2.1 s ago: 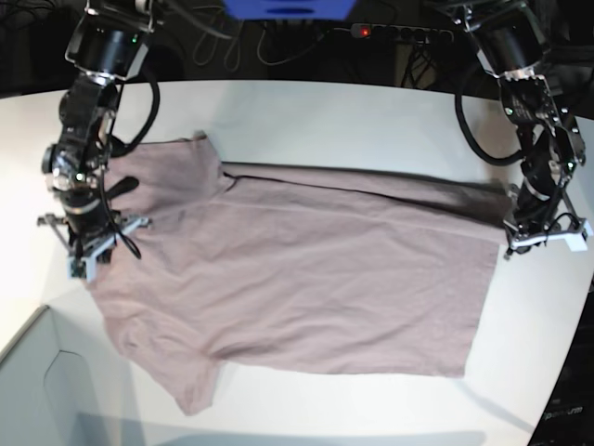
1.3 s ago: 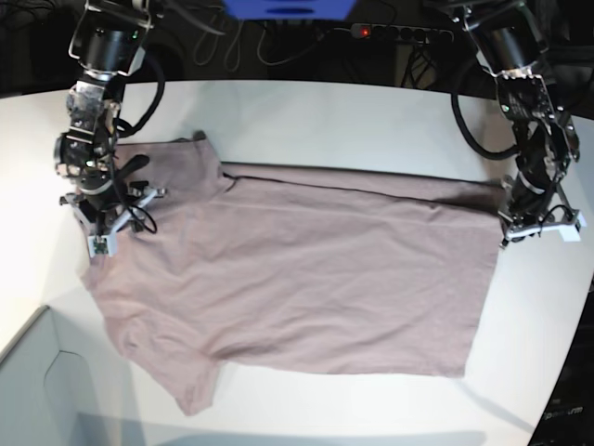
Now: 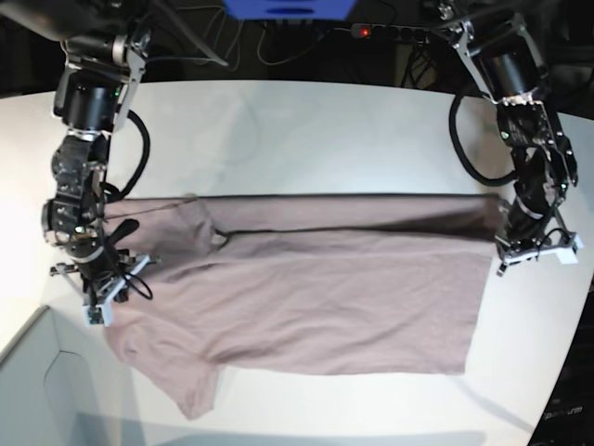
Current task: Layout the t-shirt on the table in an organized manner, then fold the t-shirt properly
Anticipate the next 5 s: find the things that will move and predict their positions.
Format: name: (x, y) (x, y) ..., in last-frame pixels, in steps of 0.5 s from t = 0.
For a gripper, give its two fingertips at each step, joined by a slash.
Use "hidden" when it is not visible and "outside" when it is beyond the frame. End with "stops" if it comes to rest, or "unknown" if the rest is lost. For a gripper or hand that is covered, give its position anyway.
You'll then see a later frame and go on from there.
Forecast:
mauve t-shirt: (285, 288) (286, 289) (287, 290) (287, 290) (285, 289) (285, 289) (283, 292) (281, 297) (280, 285) (280, 250) (279, 215)
robot's left gripper: (510, 260)/(509, 261) (507, 267)/(507, 269) (507, 273)/(506, 274) (524, 267)/(510, 292) (502, 198)/(489, 222) (488, 214)/(487, 216) (489, 217)/(489, 218) (507, 218)/(506, 219) (525, 288)/(525, 289) (518, 237)/(517, 238) (514, 159)/(513, 160)
robot's right gripper: (125, 296)/(124, 296) (129, 303)/(128, 303) (131, 312)/(130, 312) (136, 305)/(109, 308) (110, 241)/(84, 243) (78, 239)/(53, 239) (90, 226)/(66, 224) (79, 189)/(75, 189) (50, 286)/(46, 286) (70, 208)/(66, 209) (88, 125)/(85, 126)

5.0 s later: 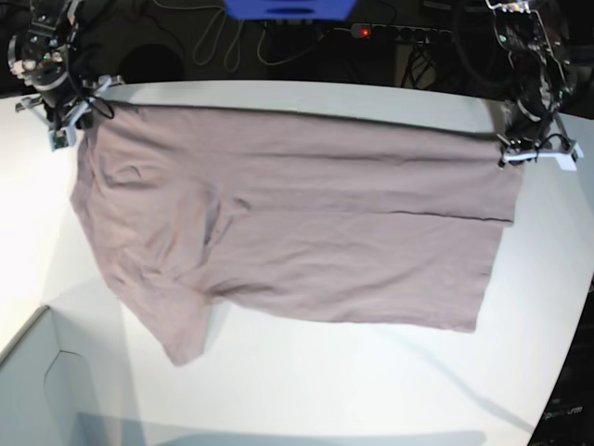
mauve t-shirt: (279, 215) (279, 205) (279, 198) (279, 193) stops
robot's left gripper: (514, 159)/(513, 160) (514, 146)/(514, 147) (509, 125)/(508, 126) (510, 122)/(506, 126) (547, 158)/(526, 184) (518, 272)/(495, 296) (497, 273)/(467, 287) (485, 273)/(464, 281) (474, 276)/(473, 276) (474, 276)/(473, 276) (469, 267)/(468, 267)
robot's right gripper: (88, 125)/(85, 126) (88, 117)/(85, 118) (81, 110)/(77, 111) (84, 108)/(71, 110) (59, 145)/(31, 146) (80, 224)/(52, 228) (91, 222)/(63, 226) (114, 251)/(88, 253) (109, 270)/(85, 268) (101, 264)/(98, 264) (88, 259)/(86, 259)

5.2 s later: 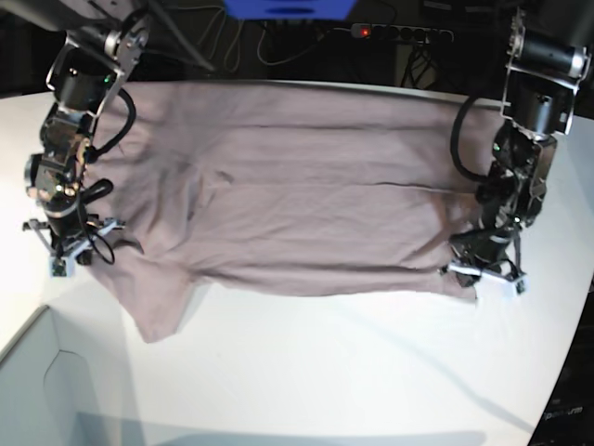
mauve t-shirt: (280, 192) (277, 174) (276, 162) stops
robot's left gripper: (468, 278)/(467, 279) (476, 251)/(475, 252) (485, 210)/(484, 210) (479, 206)/(463, 217) (505, 223)/(489, 237) (488, 232)/(472, 247) (483, 231)/(471, 241) (489, 240)/(477, 250) (483, 237)/(482, 238) (475, 257)/(474, 258) (488, 260)/(487, 261)
robot's right gripper: (88, 260)/(86, 260) (66, 215)/(65, 215) (78, 169)/(77, 169) (81, 166)/(65, 165) (66, 179)/(48, 177) (68, 180)/(50, 178) (67, 183)/(50, 181) (67, 186)/(49, 184) (67, 187)/(49, 185) (62, 255)/(31, 250) (112, 263)/(85, 260)

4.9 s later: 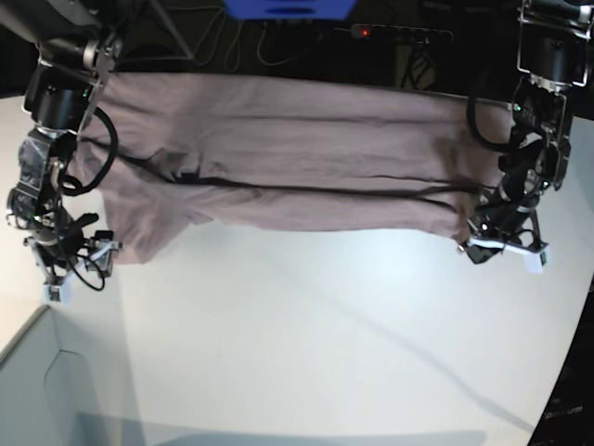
mauve t-shirt: (276, 158) (280, 160) (281, 160) (281, 174) (277, 184) (278, 179) (286, 160) (281, 151) (279, 148) stops
robot's left gripper: (478, 258)/(477, 259) (490, 261)/(490, 262) (491, 262)/(490, 262) (494, 277)/(493, 278) (497, 311)/(496, 312) (495, 293)/(494, 293) (514, 256)/(513, 257) (511, 230)/(510, 231) (502, 228)/(501, 229) (500, 220)/(499, 221) (515, 195)/(514, 196)
robot's right gripper: (106, 273)/(79, 270) (126, 258)/(100, 253) (131, 255)/(129, 255) (109, 287)/(107, 287) (87, 320)/(86, 320) (104, 291)/(102, 291) (120, 228)/(118, 229) (132, 161)/(130, 162) (93, 149)/(92, 150) (99, 138)/(97, 138) (99, 134)/(97, 134)

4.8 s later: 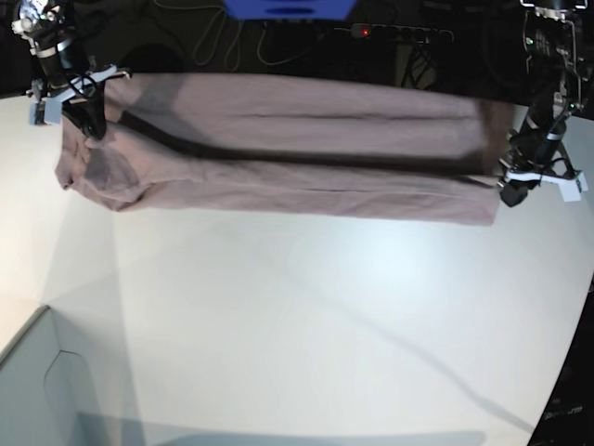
robot's left gripper: (510, 202)/(510, 203) (509, 185)/(508, 186) (510, 170)/(505, 177) (513, 169)/(502, 182) stops
robot's right gripper: (100, 135)/(98, 135) (99, 133)/(97, 133) (121, 113)/(112, 115) (87, 142)/(58, 146) (108, 160)/(81, 160) (120, 146)/(108, 147) (109, 186)/(97, 187) (65, 185)/(54, 183) (99, 166)/(88, 166) (102, 209)/(91, 208) (58, 210)/(47, 209)

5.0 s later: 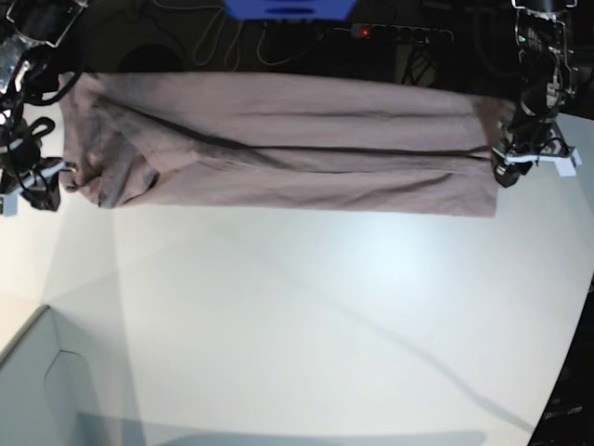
mauve t-shirt: (278, 143) (278, 143) (278, 143) (276, 143) (276, 141) (276, 141) (276, 141) (274, 143) (271, 149) (268, 157) (265, 165)
robot's left gripper: (515, 166)/(504, 179) (515, 166)/(504, 180) (515, 166)/(504, 180) (515, 166)/(504, 180) (517, 170)/(506, 183) (521, 167)/(508, 181) (523, 157)/(499, 181) (479, 166)/(462, 178) (494, 168)/(493, 170) (478, 213)/(476, 214) (345, 205)/(342, 206)
robot's right gripper: (58, 210)/(47, 209) (124, 191)/(92, 193) (102, 204)/(94, 204) (79, 167)/(77, 167) (76, 166)/(74, 166) (87, 151)/(80, 151) (83, 167)/(55, 164) (123, 140)/(97, 137) (135, 159)/(109, 158) (164, 167)/(137, 169) (157, 167)/(130, 172)

